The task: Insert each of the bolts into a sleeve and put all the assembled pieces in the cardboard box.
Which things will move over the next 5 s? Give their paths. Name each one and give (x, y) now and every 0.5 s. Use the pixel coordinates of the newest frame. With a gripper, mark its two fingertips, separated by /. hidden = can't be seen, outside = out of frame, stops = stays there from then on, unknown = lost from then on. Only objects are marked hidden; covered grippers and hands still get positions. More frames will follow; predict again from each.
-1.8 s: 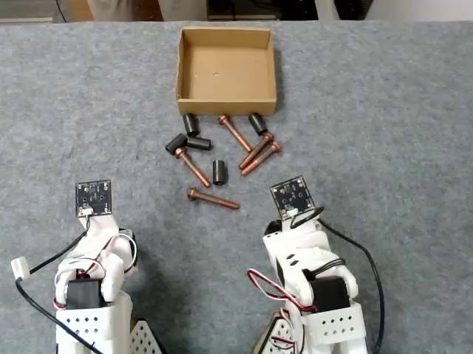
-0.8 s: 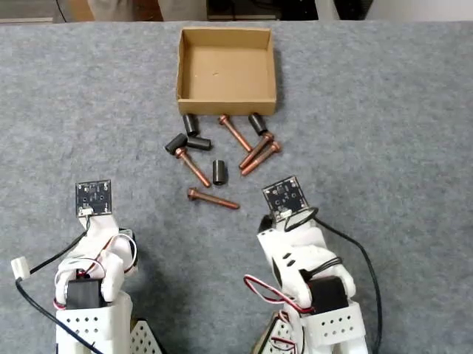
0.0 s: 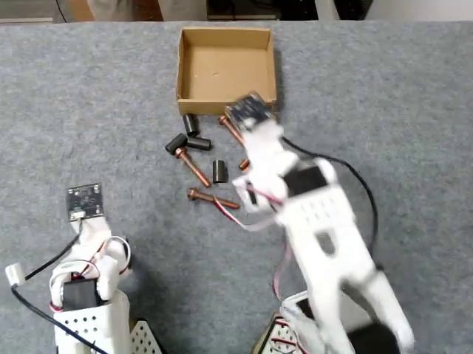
left gripper: (117, 253)/(126, 253) (114, 255)/(123, 254) (114, 255)/(123, 254) (114, 255)/(123, 254) (114, 255)/(123, 254) (112, 251)/(122, 249) (108, 242)/(120, 238) (104, 232)/(117, 227) (92, 203)/(111, 198) (137, 174)/(158, 169) (158, 174)/(179, 166)
right gripper: (245, 181)/(265, 174) (214, 180)/(236, 172) (208, 176)/(231, 168) (209, 172)/(231, 167) (209, 176)/(227, 170) (212, 175)/(228, 169) (219, 167)/(235, 161) (226, 159)/(242, 153) (304, 160)/(324, 156) (339, 193)/(358, 193) (328, 212)/(346, 211)

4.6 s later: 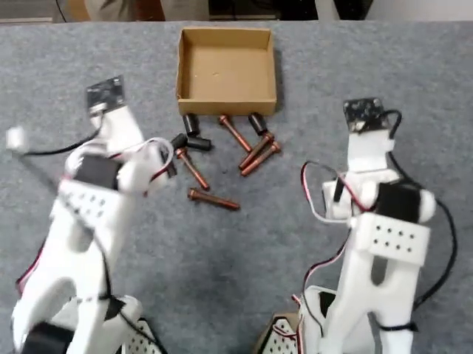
black sleeve: hidden hidden hidden hidden hidden (300, 192) (265, 184) (234, 173) (223, 176) (220, 183) (220, 187)
copper bolt: (191, 168) (191, 168) (191, 168) (189, 170) (186, 164) (183, 142) (168, 139) (152, 136) (183, 147) (211, 160) (216, 162)
left gripper: (149, 169)/(170, 163) (160, 176)/(182, 167) (173, 169)/(191, 159) (176, 166)/(189, 157) (175, 158)/(186, 150) (173, 132)/(185, 128) (159, 125)/(172, 122) (142, 119)/(157, 117) (171, 131)/(187, 132) (200, 144)/(214, 147) (207, 147)/(222, 151)
right gripper: (343, 201)/(362, 201) (324, 215)/(341, 214) (320, 217)/(338, 216) (319, 221)/(336, 219) (313, 215)/(331, 212) (300, 202)/(316, 196) (257, 188)/(274, 180) (223, 176)/(243, 168) (213, 181)/(231, 170) (210, 188)/(228, 177) (211, 191)/(229, 181)

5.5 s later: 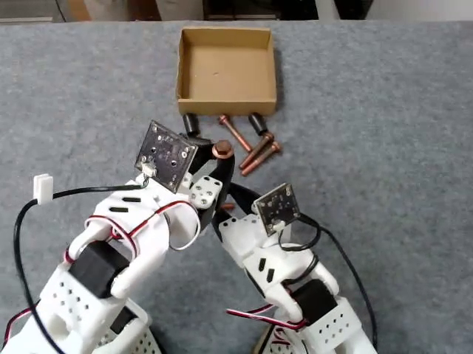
copper bolt: (222, 165) (217, 161) (215, 164) (214, 164) (214, 164) (217, 161) (216, 163) (213, 169) (214, 172) (215, 174) (223, 176)
left gripper: (215, 150)/(230, 155) (208, 145)/(223, 149) (206, 149)/(221, 153) (205, 150)/(220, 154) (205, 150)/(220, 154) (208, 146)/(222, 150) (206, 148)/(221, 152) (200, 157)/(215, 160) (203, 158)/(218, 162) (204, 159)/(219, 163) (186, 155)/(202, 159)

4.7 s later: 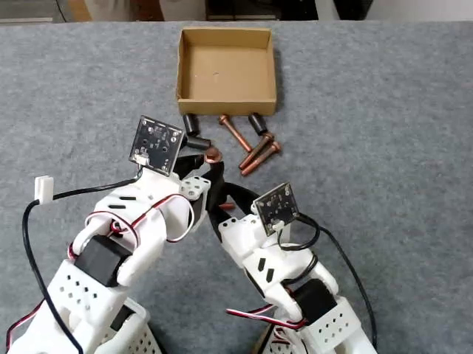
black sleeve: (218, 192) (231, 183) (251, 161) (257, 113) (251, 75) (250, 59) (247, 54) (243, 50) hidden hidden hidden
copper bolt: (216, 175) (229, 176) (251, 164) (258, 117) (252, 80) (251, 64) (248, 60) (245, 55) (246, 62) (249, 72) (251, 78)
left gripper: (203, 158)/(220, 163) (168, 152)/(182, 155) (128, 150)/(138, 151) (109, 165)/(118, 166) (102, 169)/(110, 169) (103, 170)/(111, 170) (105, 171)/(113, 171) (107, 173)/(115, 173) (107, 173)/(115, 173) (107, 173)/(115, 173) (109, 173)/(119, 172)
right gripper: (210, 195)/(226, 186) (222, 185)/(239, 177) (241, 163)/(261, 157) (247, 115)/(267, 110) (242, 79)/(261, 74) (241, 63)/(259, 58) (237, 60)/(255, 54) (234, 57)/(251, 50) (237, 64)/(253, 57) (241, 74)/(257, 67) (245, 80)/(262, 72)

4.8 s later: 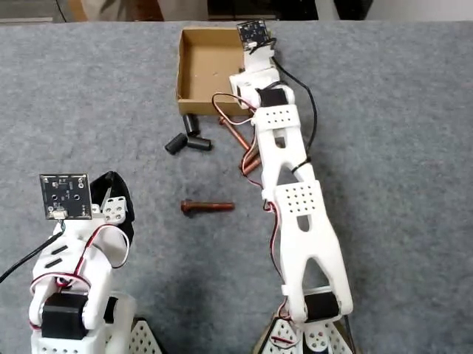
copper bolt: (251, 78) hidden (265, 81) hidden (265, 81) (265, 81) (265, 81) (265, 81) hidden (265, 81) (265, 81)
black sleeve: (199, 143) (199, 143) (199, 143) (199, 143) (199, 143) hidden hidden hidden hidden hidden (319, 112)
left gripper: (107, 173)/(115, 173) (112, 173)/(125, 171) (123, 173)/(141, 167) (103, 183)/(118, 179) (109, 204)/(125, 202) (125, 215)/(140, 212) (127, 214)/(142, 211) (128, 214)/(143, 211) (135, 208)/(151, 205) (171, 180)/(189, 175) (198, 148)/(217, 141)
right gripper: (243, 80)/(259, 72) (247, 80)/(268, 72) (265, 86)/(285, 76) (241, 129)/(253, 112) (205, 148)/(213, 129) (199, 153)/(205, 134) (199, 151)/(203, 135) (208, 142)/(213, 128) (252, 116)/(261, 103) (304, 126)/(318, 116) (308, 121)/(325, 115)

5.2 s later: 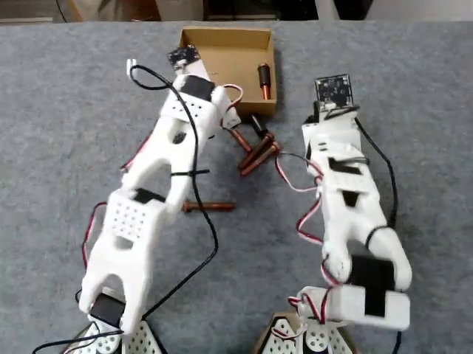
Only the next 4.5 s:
black sleeve: (319, 112) (330, 108) (330, 108) (330, 108) (272, 122) (215, 136) (204, 143) (193, 149) stops
copper bolt: (235, 133) (235, 133) (225, 141) (212, 151) (183, 132) (153, 113) (164, 112) (176, 111) (181, 118) (186, 114)
left gripper: (208, 136)/(228, 128) (221, 131)/(236, 123) (216, 133)/(227, 128) (205, 140)/(218, 139) (175, 119)/(190, 118) (146, 97)/(163, 97) (154, 96)/(170, 96) (163, 94)/(178, 95) (169, 101)/(183, 103) (174, 98)/(189, 100)
right gripper: (310, 119)/(328, 114) (320, 116)/(339, 111) (320, 116)/(339, 111) (319, 116)/(338, 111) (263, 130)/(282, 124) (207, 144)/(225, 136) (196, 149)/(213, 141) (185, 155)/(201, 146) stops

